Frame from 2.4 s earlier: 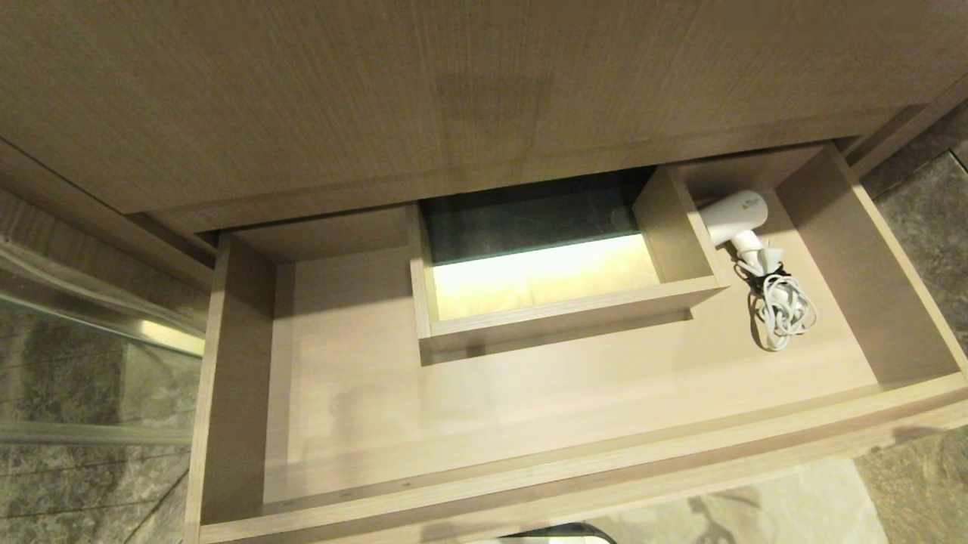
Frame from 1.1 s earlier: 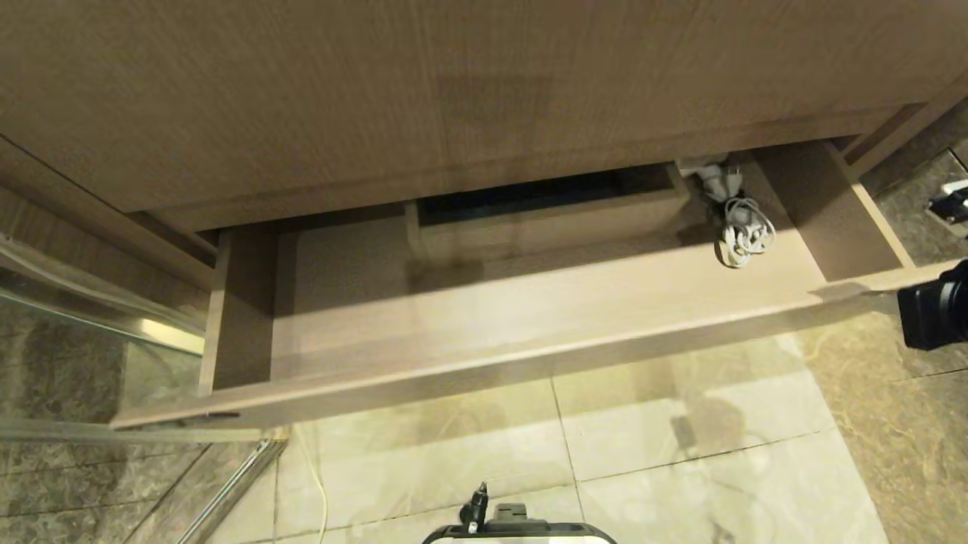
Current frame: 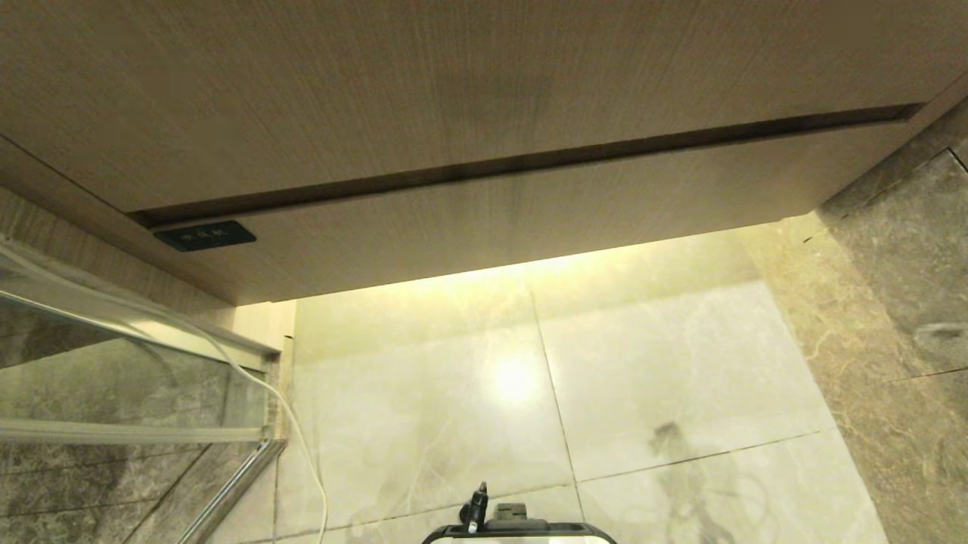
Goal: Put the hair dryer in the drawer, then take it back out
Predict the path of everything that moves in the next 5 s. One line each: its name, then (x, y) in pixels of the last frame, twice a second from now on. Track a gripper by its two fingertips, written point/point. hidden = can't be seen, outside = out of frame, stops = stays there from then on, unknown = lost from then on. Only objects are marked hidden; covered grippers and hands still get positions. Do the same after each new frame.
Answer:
robot's right gripper: (909, 343)/(911, 342) (874, 256)/(875, 253) (769, 311)/(771, 293) (694, 269)/(702, 200) (647, 262)/(656, 180) (620, 236)/(633, 152) (606, 237)/(617, 157) (596, 231)/(609, 153) (594, 231)/(607, 156) (616, 279)/(619, 206) (634, 287)/(642, 214)

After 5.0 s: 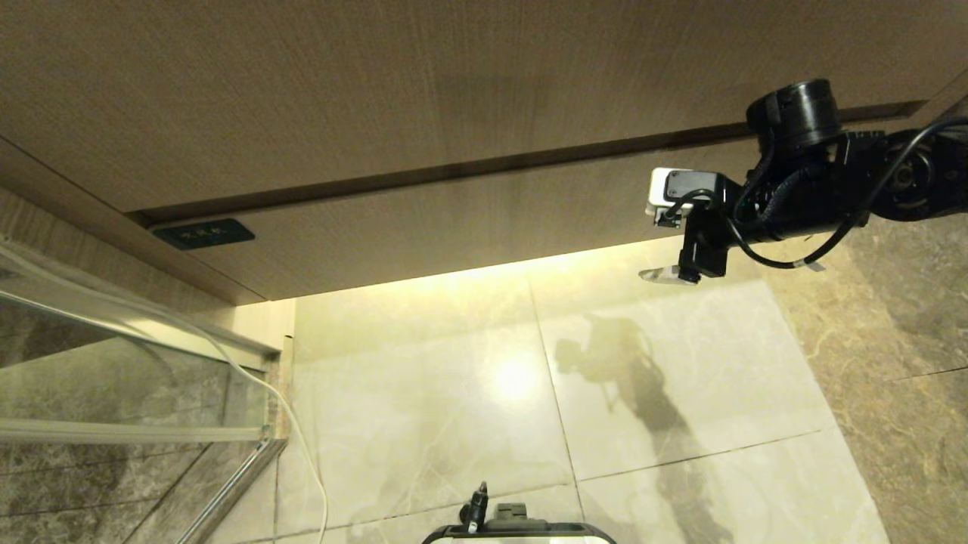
wooden drawer: (529, 207) (529, 207) (529, 207) (529, 207) (529, 207) (529, 208) (529, 209) (532, 226) (535, 248) (543, 279) (558, 338)
white hair dryer with cord: hidden hidden hidden hidden hidden hidden hidden hidden (697, 159) (726, 192) (749, 239)
robot's right gripper: (634, 287)/(642, 214) (653, 287)/(658, 204) (635, 270)/(646, 180) (600, 237)/(613, 152) (585, 237)/(595, 158) (577, 236)/(587, 159) (586, 261)/(592, 188) (596, 282)/(601, 210) (614, 316)/(620, 245) (668, 371)/(673, 293) (769, 449)/(771, 347)

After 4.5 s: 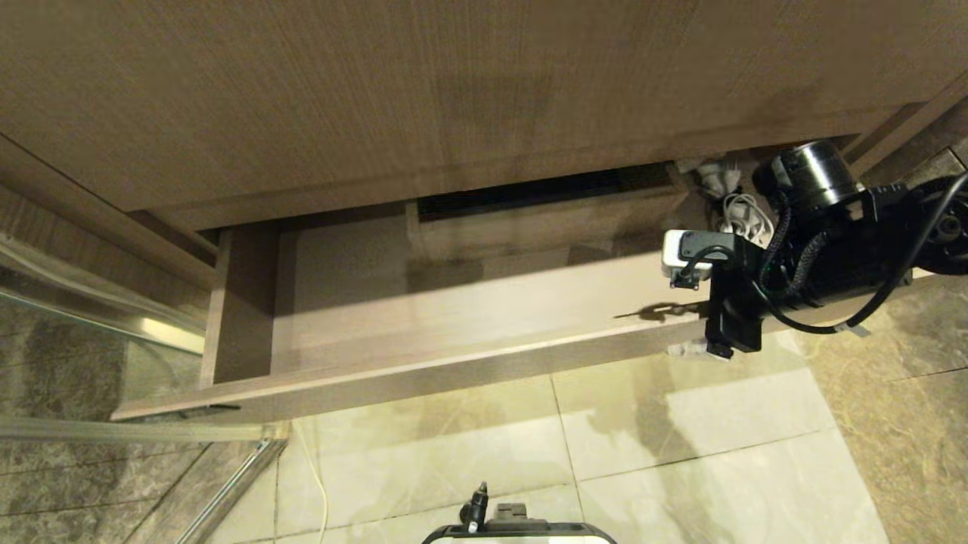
wooden drawer: (541, 275) (557, 334) (561, 346) stops
white hair dryer with cord: (724, 189) (747, 236) (753, 249) (756, 257) (756, 257) (756, 257) (756, 257) (756, 257) (757, 258) (759, 261) (770, 253)
robot's right gripper: (665, 368)/(669, 291) (760, 442)/(763, 343) outside/(910, 442) (913, 378)/(915, 376) (861, 257)/(863, 256) (809, 263)/(824, 255) (765, 278)/(805, 263) (735, 282)/(780, 263) (723, 287)/(770, 268) (736, 283)/(759, 274) (749, 271)/(771, 262)

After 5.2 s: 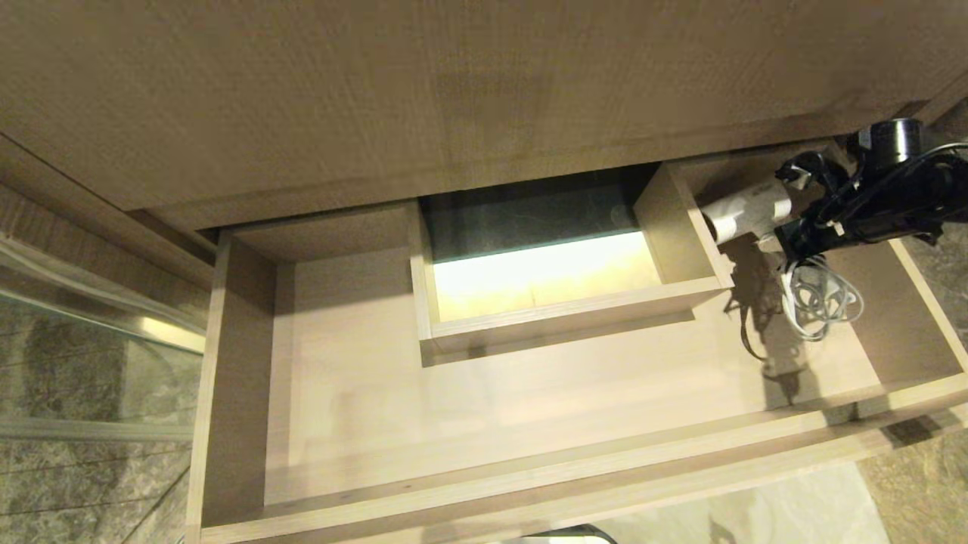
wooden drawer: (563, 352) (563, 352) (563, 352) (563, 352) (564, 351) (621, 362) (645, 367) (617, 360) (568, 354) (539, 356) (536, 362)
white hair dryer with cord: (777, 245) (833, 226) (936, 204) hidden hidden hidden hidden hidden hidden hidden hidden
robot's right gripper: (761, 256)/(780, 247) (812, 242)/(836, 232) (929, 240)/(962, 224) outside outside stops

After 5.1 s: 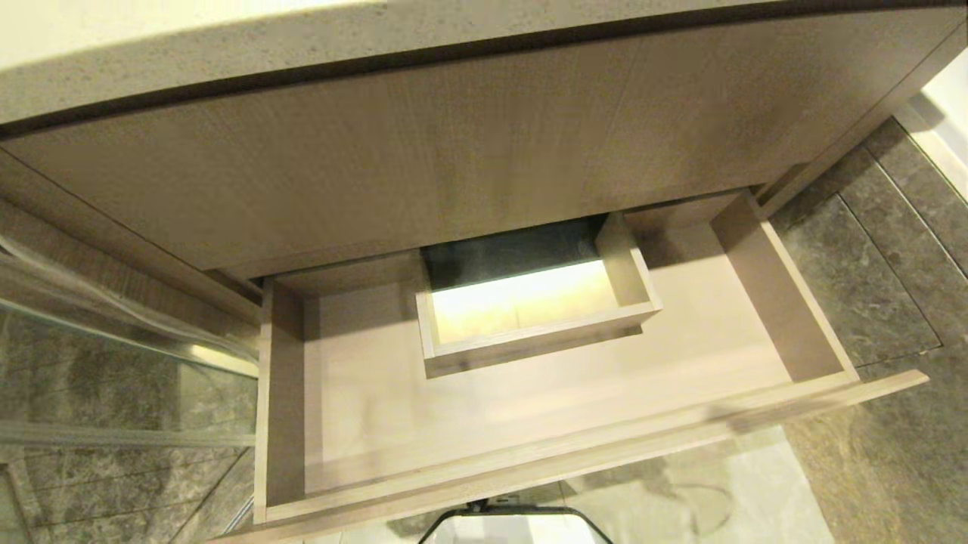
wooden drawer: (535, 363) (537, 372) (538, 379) (543, 407) (546, 440) (549, 455) stops
white hair dryer with cord: hidden hidden hidden hidden hidden hidden hidden (871, 41) (849, 62) (845, 70) (845, 70)
robot's right gripper: outside outside outside outside outside outside outside (869, 58)/(893, 41) (830, 89)/(855, 69) (841, 85)/(893, 46) outside

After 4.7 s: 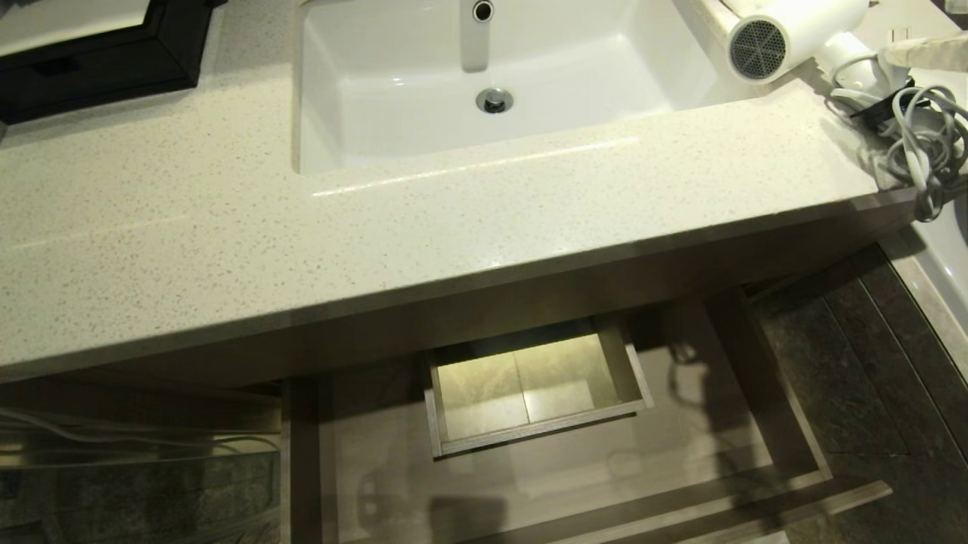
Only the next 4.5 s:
wooden drawer: (549, 455) (549, 455) (549, 455) (547, 445) (545, 428) (540, 391) (536, 356) (537, 333) (537, 322) (538, 322)
white hair dryer with cord: (845, 70) (845, 70) (845, 70) (838, 60) (822, 41) (806, 14) (807, 6) (822, 5) hidden hidden
robot's right gripper: (880, 63)/(943, 16) outside outside stops

